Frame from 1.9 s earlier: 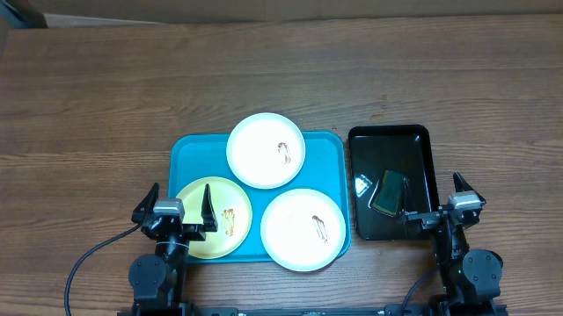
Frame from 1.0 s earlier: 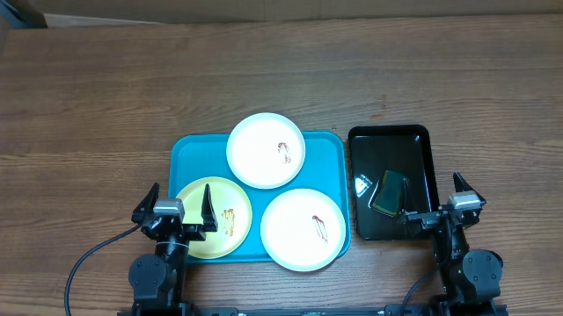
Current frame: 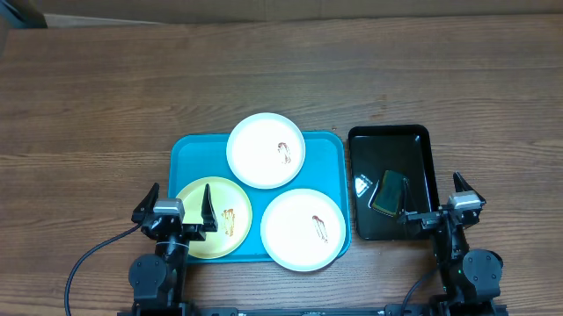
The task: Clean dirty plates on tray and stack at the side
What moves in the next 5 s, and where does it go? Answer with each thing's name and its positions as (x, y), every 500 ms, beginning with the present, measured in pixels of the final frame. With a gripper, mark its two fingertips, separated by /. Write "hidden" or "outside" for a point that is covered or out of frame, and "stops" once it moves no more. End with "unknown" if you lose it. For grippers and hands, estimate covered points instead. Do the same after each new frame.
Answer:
robot's left gripper: (158, 184)/(205, 185) (158, 184)/(205, 185) (159, 183)/(206, 185) (155, 162)/(211, 177) (207, 124)/(244, 130) (209, 172)/(242, 167) (243, 211)/(272, 212) (241, 224)/(268, 223) (258, 240)/(279, 239) (256, 238)/(271, 236) (257, 240)/(267, 238)
robot's right gripper: (407, 181)/(454, 177) (407, 181)/(454, 177) (407, 181)/(454, 177) (407, 181)/(454, 177) (414, 178)/(459, 174) (417, 137)/(470, 142) (390, 159)/(436, 171) (388, 188)/(429, 205) (386, 199)/(420, 216) stops

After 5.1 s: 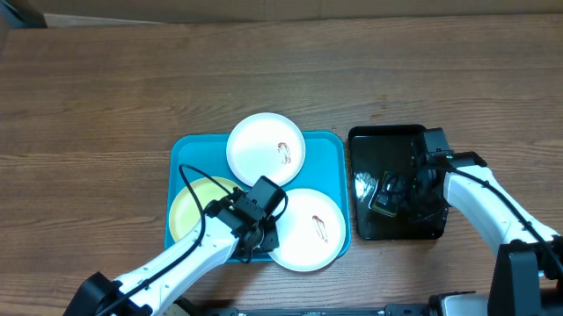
green and yellow sponge: (390, 193) (390, 194) (390, 194) (390, 195) (394, 197) (396, 197) (396, 195) (398, 197) (404, 194) stops
robot's left gripper: (256, 243)/(266, 241) (258, 241)/(267, 239) (258, 241)/(267, 239) (259, 239)/(269, 237) (259, 239)/(270, 237) (259, 239)/(270, 237) (259, 239)/(270, 237) (262, 236)/(264, 235) (264, 233)/(264, 233) (261, 229)/(261, 229) (261, 228)/(261, 228)
robot's right gripper: (385, 201)/(423, 220) (385, 206)/(417, 222) (374, 192)/(409, 206) (382, 205)/(403, 214) (389, 210)/(403, 216) (385, 178)/(412, 189) (383, 184)/(418, 198) (396, 201)/(407, 205) (406, 197)/(406, 197) (407, 205)/(407, 205) (408, 193)/(408, 193)

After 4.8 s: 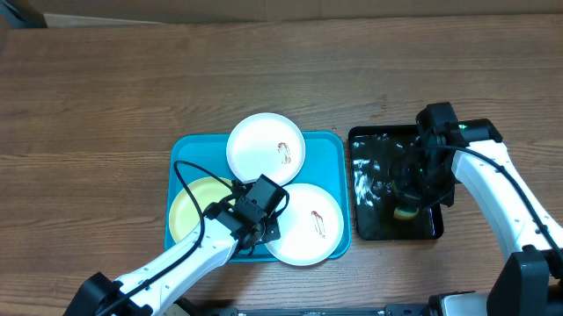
green and yellow sponge: (407, 200) (402, 194) (401, 205) (405, 198) (405, 197) (403, 196) (393, 191) (361, 194) (331, 204) (323, 203) (321, 197)
robot's right gripper: (410, 204)/(410, 204) (406, 196)/(406, 196) (390, 199)/(412, 208) (406, 213)/(406, 213) (407, 194)/(408, 194) (403, 193)/(404, 193) (402, 195)/(402, 196) (360, 191)/(360, 191) (330, 204)/(330, 204) (327, 198)/(327, 198) (322, 197)/(322, 197)

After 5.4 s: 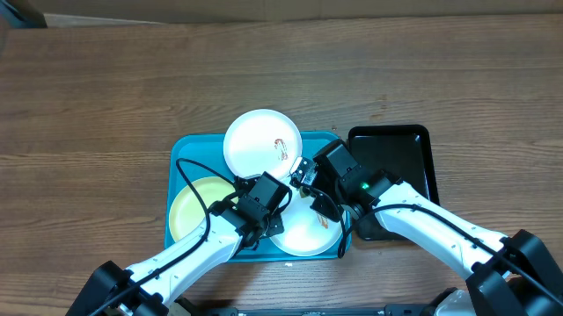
green and yellow sponge: (318, 194) (316, 193) (313, 193) (314, 194) (316, 196) (315, 197) (315, 198) (316, 199) (314, 201) (311, 203) (327, 208)
robot's right gripper: (319, 194)/(319, 194) (312, 202)/(322, 184) (314, 203)/(322, 189) (320, 200)/(324, 193) (320, 197)/(324, 192) (319, 193)/(320, 192) (321, 201)/(321, 201) (320, 204)/(320, 204) (317, 208)/(317, 208) (312, 205)/(312, 205) (327, 204)/(327, 204)

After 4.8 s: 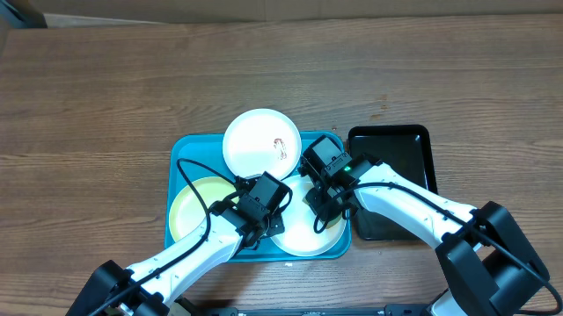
green and yellow sponge: (327, 208) (326, 207) (318, 206) (308, 216) (308, 234) (313, 232) (319, 209) (308, 188) (317, 191) (305, 207) (306, 211)
robot's right gripper: (324, 206)/(324, 206) (327, 206)/(327, 206) (319, 210)/(319, 210) (305, 211)/(305, 211) (307, 236)/(307, 236) (318, 233)/(318, 233) (322, 210)/(322, 210) (311, 188)/(311, 188) (315, 193)/(315, 193) (303, 206)/(303, 206) (304, 210)/(304, 210)

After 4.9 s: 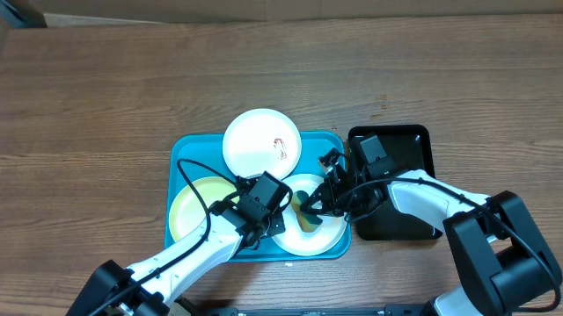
white plate: (305, 215) (305, 215) (305, 215) (305, 214) (303, 207) (300, 202) (297, 190) (317, 168) (353, 142) (368, 131) (377, 123)
green and yellow sponge: (306, 212) (306, 211) (305, 207) (316, 190) (364, 181) (393, 184) (398, 191) stops
robot's left gripper: (267, 222)/(267, 222) (267, 222)/(267, 222) (267, 222)/(267, 222) (266, 223)/(266, 223) (268, 212)/(268, 212) (261, 201)/(261, 201) (255, 189)/(255, 189) (268, 160)/(268, 160) (298, 137)/(298, 137) (345, 135)/(345, 135) (348, 120)/(349, 120)
robot's right gripper: (305, 210)/(305, 210) (298, 216)/(298, 216) (308, 205)/(308, 205) (309, 185)/(309, 185) (366, 172)/(366, 172) (400, 179)/(400, 179) (398, 190)/(408, 193) (401, 172)/(429, 188) (441, 129)/(471, 156) (462, 131)/(491, 161) (462, 131)/(491, 161)

